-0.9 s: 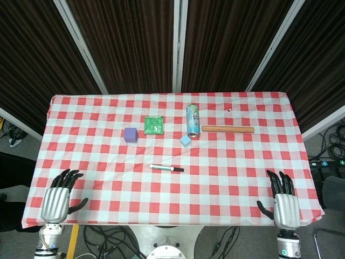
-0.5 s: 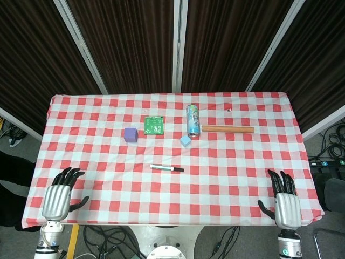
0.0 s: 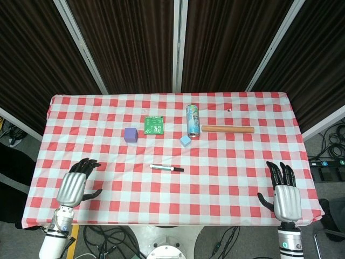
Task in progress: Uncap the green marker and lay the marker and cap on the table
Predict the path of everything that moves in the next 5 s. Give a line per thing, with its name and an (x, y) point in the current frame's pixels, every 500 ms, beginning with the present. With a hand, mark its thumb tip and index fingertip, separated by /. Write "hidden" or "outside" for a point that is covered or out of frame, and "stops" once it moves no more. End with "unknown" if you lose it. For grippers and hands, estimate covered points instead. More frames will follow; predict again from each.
green and white marker: (164, 168) (164, 168) (164, 168) (164, 168) (164, 168) (166, 167) (171, 165) (180, 162) (186, 160) stops
black marker cap: (178, 169) (178, 169) (178, 169) (178, 169) (179, 169) (180, 168) (187, 163) (198, 161) (204, 159) stops
left robot hand: (101, 190)/(100, 165) (142, 176)/(145, 154) (153, 175)/(156, 160) (159, 172)/(160, 163) (160, 169)/(161, 163) (160, 169)/(162, 163) (165, 168)/(167, 160) (173, 166)/(176, 158) (179, 164)/(182, 155) stops
right robot hand: (259, 194)/(267, 162) (257, 188)/(263, 156) (260, 188)/(267, 156) (261, 188)/(269, 156) (261, 189)/(269, 157) (261, 189)/(269, 157) (257, 185)/(264, 154) (240, 171)/(239, 150) (215, 163)/(209, 149) (204, 162)/(199, 151) (202, 161)/(199, 155)

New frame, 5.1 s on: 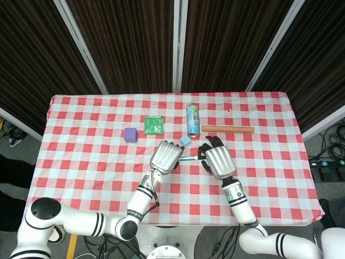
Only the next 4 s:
green and white marker: (185, 159) (185, 159) (182, 158) (171, 160) (165, 165) (163, 165) (157, 165) stops
black marker cap: (204, 158) (203, 158) (206, 156) (213, 160) (215, 164) hidden (231, 170) stops
left robot hand: (178, 162)/(182, 154) (178, 163)/(181, 154) (174, 161)/(176, 153) (162, 164)/(164, 156) (156, 169)/(158, 161) (154, 170)/(156, 161) (146, 169)/(150, 156) (122, 163)/(122, 144) (82, 182)/(76, 161)
right robot hand: (202, 161)/(199, 155) (202, 160)/(201, 156) (206, 159)/(205, 154) (213, 163)/(212, 158) (215, 167)/(213, 159) (224, 171)/(220, 151) (247, 173)/(248, 152) (258, 182)/(261, 159) (257, 199)/(260, 170)

